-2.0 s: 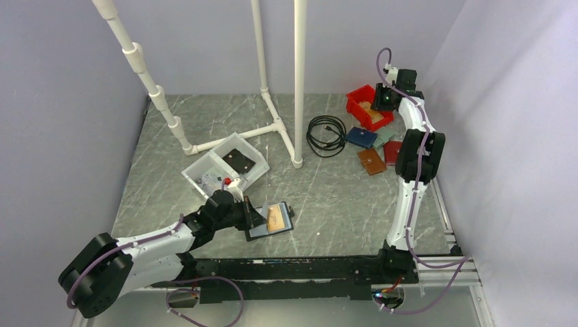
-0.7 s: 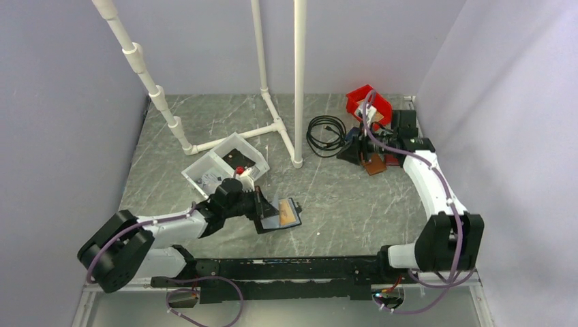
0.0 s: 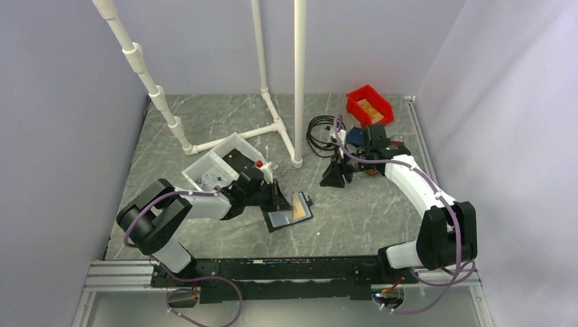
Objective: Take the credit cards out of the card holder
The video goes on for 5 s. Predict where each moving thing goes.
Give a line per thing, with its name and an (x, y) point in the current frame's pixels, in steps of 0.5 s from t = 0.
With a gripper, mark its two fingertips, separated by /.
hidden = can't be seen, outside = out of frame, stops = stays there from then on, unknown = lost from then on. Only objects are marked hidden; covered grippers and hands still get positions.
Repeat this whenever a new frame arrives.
orange credit card: (297, 208) (294, 208) (294, 208) (294, 208) (294, 208) (293, 208) (291, 209) (290, 210) (285, 211) stops
robot's left gripper: (292, 208)/(292, 208) (276, 212)/(280, 212) (255, 208)/(273, 205) (276, 205)/(282, 204) (282, 208)/(287, 207) (281, 210)/(287, 208) (282, 209)/(285, 208) stops
robot's right gripper: (320, 184)/(322, 176) (305, 200)/(307, 193) (299, 204)/(300, 200) (300, 204)/(300, 203) (300, 203)/(300, 202) (298, 202)/(299, 202) (295, 204)/(295, 203) stops

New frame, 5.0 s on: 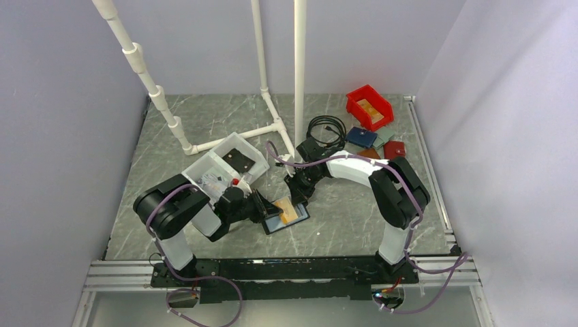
black card holder: (284, 215) (281, 216) (277, 217) (275, 219) (273, 221) (269, 225) (269, 226) (269, 226) stops
orange credit card: (285, 211) (281, 213) (276, 216) (273, 218) (271, 220) (267, 224) (271, 225) (271, 225) (267, 227) (262, 230) (257, 236)
robot's left gripper: (281, 211)/(282, 210) (281, 211)/(281, 211) (274, 214)/(274, 214) (268, 217)/(268, 217) (263, 220)/(263, 220) (259, 225)/(259, 225) (270, 223)/(270, 223) (268, 223)/(268, 223) (261, 227)/(261, 227) (258, 230)/(258, 230) (252, 236)/(252, 236)
robot's right gripper: (292, 205)/(293, 204) (292, 205)/(293, 204) (292, 205)/(292, 204) (291, 208)/(293, 205) (296, 206)/(298, 201) (296, 213)/(296, 207) (287, 227)/(287, 222) (288, 227)/(289, 222) (288, 224)/(289, 221) (290, 218)/(291, 215) (295, 208)/(296, 205)

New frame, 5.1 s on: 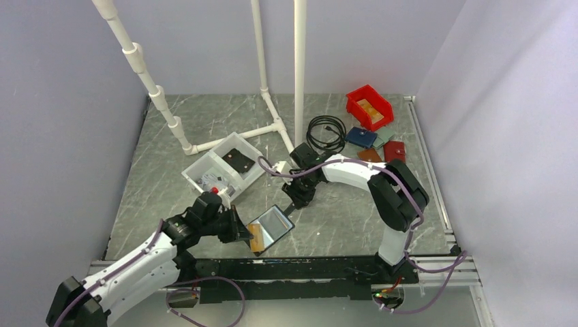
orange credit card: (256, 238) (267, 224) (283, 193) (286, 179) (288, 166) (293, 159) (302, 164) (308, 172) (312, 177) (321, 172) (358, 147)
robot's left gripper: (252, 236)/(252, 236) (263, 223)/(263, 223) (279, 193)/(279, 193) (288, 160)/(288, 160) (286, 157)/(286, 157) (287, 158)/(287, 158) (297, 165)/(297, 165) (306, 173)/(306, 173) (306, 174)/(309, 177) (286, 158)/(295, 166) (266, 146)/(284, 157)
robot's right gripper: (297, 207)/(298, 203) (303, 199)/(304, 191) (318, 188)/(318, 177) (328, 180)/(329, 167) (329, 185)/(329, 172) (323, 188)/(322, 176) (319, 185)/(318, 174) (316, 184)/(315, 176) (315, 180)/(315, 180) (323, 175)/(323, 175) (358, 157)/(358, 157)

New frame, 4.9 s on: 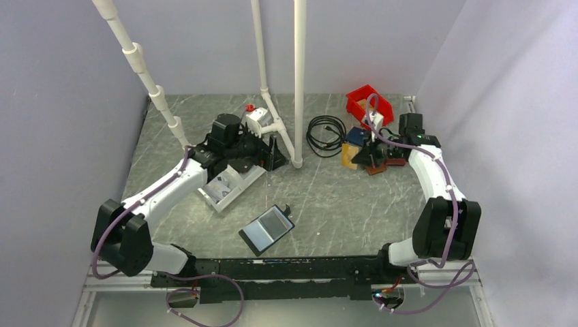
orange credit card: (350, 156) (382, 119) (384, 106) (372, 110) stops
robot's left gripper: (272, 151)/(288, 161) (260, 143)/(279, 154) (258, 143)/(278, 154) (257, 143)/(277, 154) (257, 143)/(277, 154) (260, 145)/(279, 155) (263, 159)/(280, 166) (261, 188)/(276, 184) (263, 193)/(277, 186) (262, 203)/(278, 197) (264, 210)/(281, 204)
robot's right gripper: (351, 160)/(351, 160) (382, 126)/(382, 126) (388, 107)/(388, 107) (375, 112)/(379, 111) (377, 116)/(384, 114) (358, 131)/(365, 128) (345, 166)/(351, 159) (334, 172)/(339, 164) (331, 175)/(335, 166) (328, 178)/(332, 169) (326, 181)/(329, 172)

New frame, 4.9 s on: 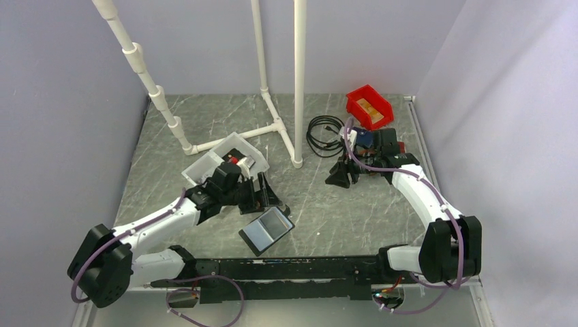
robot's left gripper: (264, 208)/(281, 203) (268, 219)/(281, 214) (269, 223)/(285, 217) (266, 226)/(284, 220) (267, 226)/(284, 222) (267, 227)/(284, 223) stops

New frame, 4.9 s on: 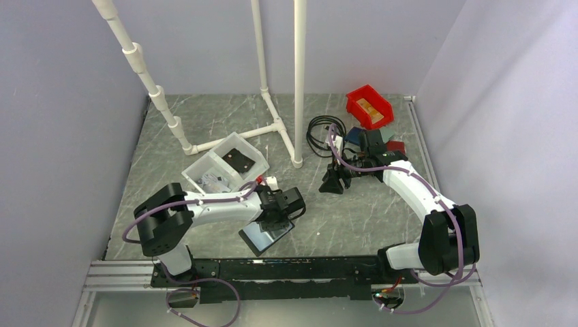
black card holder: (266, 230) (266, 230) (266, 230) (266, 230) (266, 230) (266, 230) (267, 230) (271, 222) (275, 214) stops
robot's left gripper: (269, 227)/(280, 224) (265, 228)/(275, 227) (266, 228)/(271, 227) (265, 229)/(269, 228) (264, 230)/(267, 229) (264, 230)/(267, 229) (260, 231)/(269, 229) (261, 222)/(276, 218) (268, 203)/(282, 197) (272, 203)/(284, 194) (268, 207)/(280, 195)
robot's right gripper: (319, 189)/(322, 180) (318, 191)/(321, 181) (314, 196)/(316, 186) (290, 220)/(289, 218) (276, 227)/(277, 224) (277, 227)/(278, 223) (276, 230)/(276, 230) (283, 216)/(283, 215) (289, 209)/(289, 209) (290, 209)/(290, 208) (287, 213)/(288, 212)

